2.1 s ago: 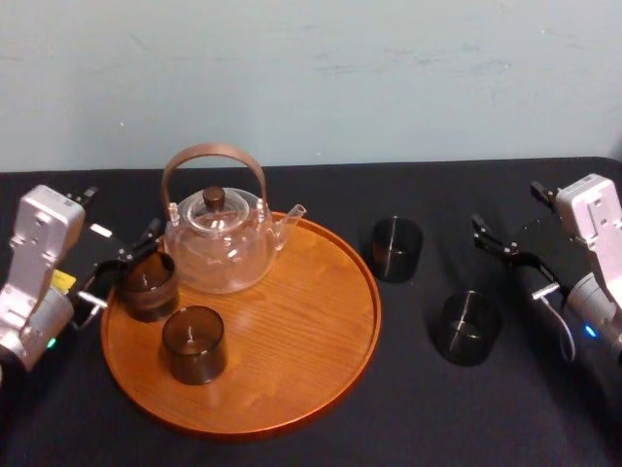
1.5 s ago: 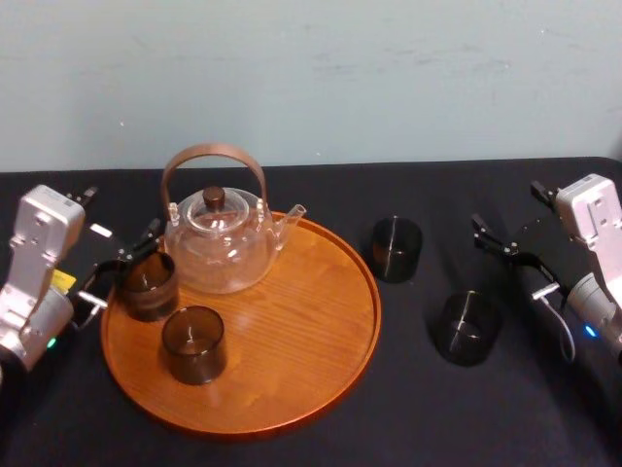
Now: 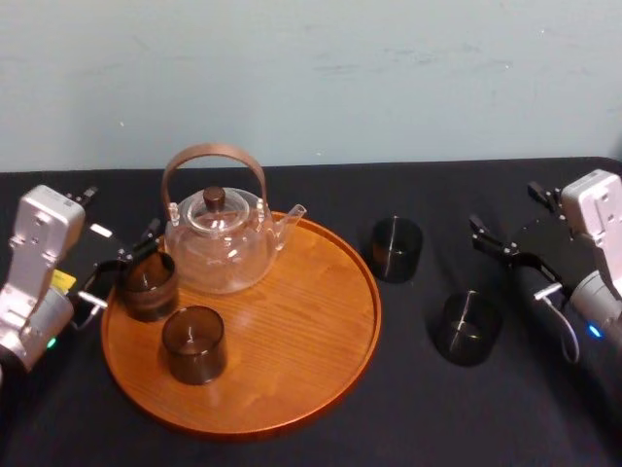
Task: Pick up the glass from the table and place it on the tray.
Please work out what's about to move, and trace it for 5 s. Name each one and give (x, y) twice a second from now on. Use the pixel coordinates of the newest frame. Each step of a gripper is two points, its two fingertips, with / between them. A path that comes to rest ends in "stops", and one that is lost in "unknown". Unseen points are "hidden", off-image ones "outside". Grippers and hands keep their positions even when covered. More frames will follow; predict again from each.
robot's right gripper: (476, 215)/(530, 186) (495, 226)/(550, 198) (509, 277)/(558, 241) (509, 332)/(547, 286) (501, 355)/(535, 308) (483, 346)/(517, 303) (469, 341)/(503, 300) (455, 333)/(488, 294) (447, 332)/(480, 293) stops

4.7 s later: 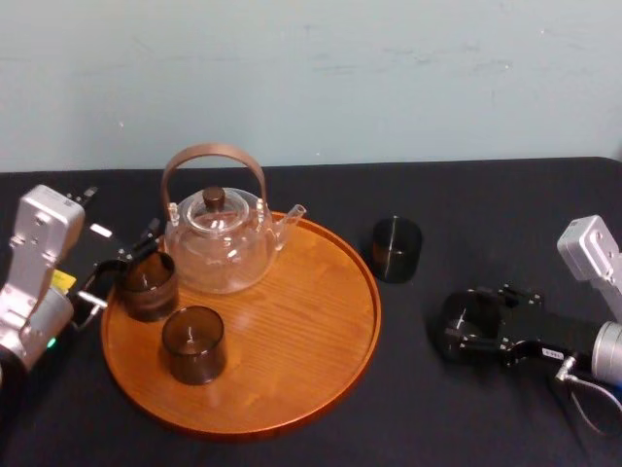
smoky brown glass: (467, 327) (467, 327) (479, 293) (444, 274) (384, 285) (332, 301) (304, 326) (301, 344) (300, 351) stops
robot's right gripper: (448, 329)/(478, 294) (449, 329)/(478, 293) (457, 295)/(489, 259) (424, 281)/(453, 239) (362, 286)/(388, 240) (308, 314)/(330, 264) (283, 338)/(304, 290) (281, 355)/(301, 308) (281, 361)/(302, 314) stops

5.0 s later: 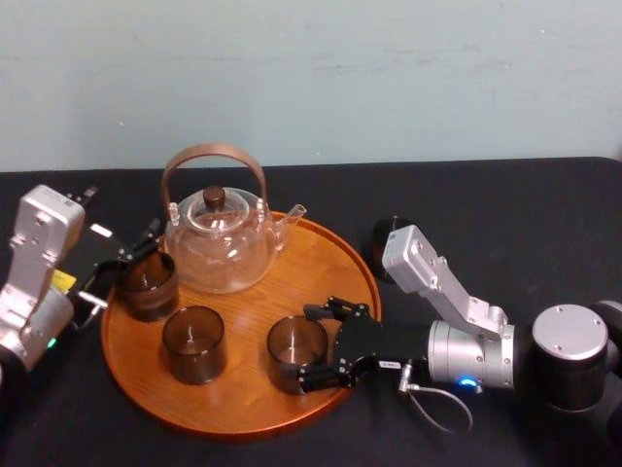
robot's right gripper: (281, 363)/(304, 312) (301, 364)/(322, 312) (355, 366)/(376, 312) (409, 321)/(439, 276) (435, 284)/(472, 253) (431, 272)/(470, 244) (407, 259)/(446, 231) (391, 254)/(430, 226) (380, 253)/(418, 224) (374, 249)/(412, 221) (377, 248)/(411, 222)

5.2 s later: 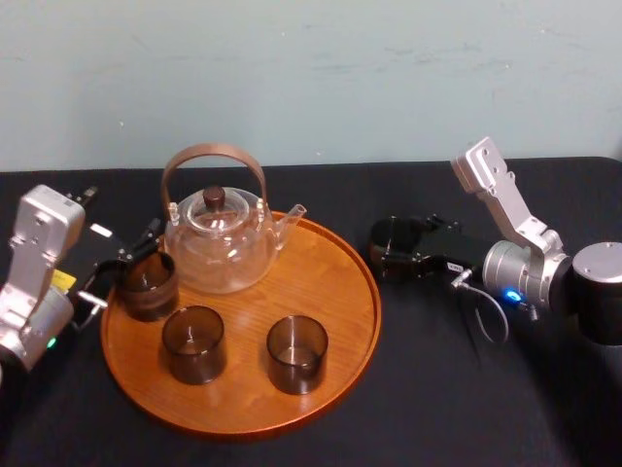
smoky brown glass: (395, 249) (398, 246) (410, 205) (376, 207) (331, 234) (317, 255) (316, 267) (319, 277) stops
robot's right gripper: (377, 247)/(411, 222) (379, 244)/(414, 219) (394, 204)/(430, 175) (361, 210)/(394, 174) (315, 238)/(345, 199) (300, 260)/(329, 222) (300, 272)/(329, 236) (303, 281)/(331, 246) (304, 283)/(333, 248) (303, 286)/(335, 247) (306, 285)/(337, 246)

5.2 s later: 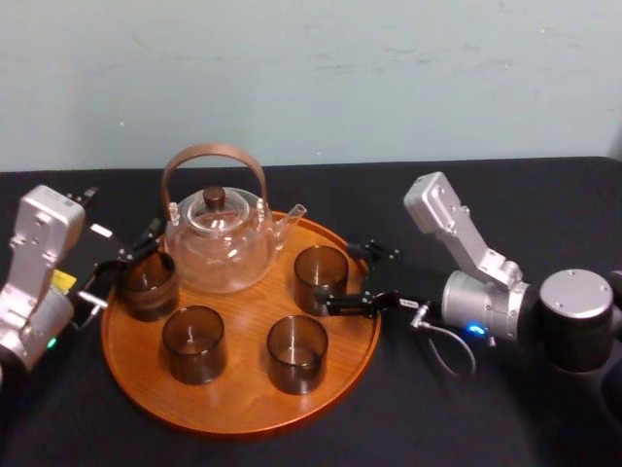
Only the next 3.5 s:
robot's right gripper: (315, 289)/(347, 249) (359, 298)/(389, 255) (402, 254)/(441, 214) (450, 214)/(500, 188) (456, 234)/(506, 211) stops

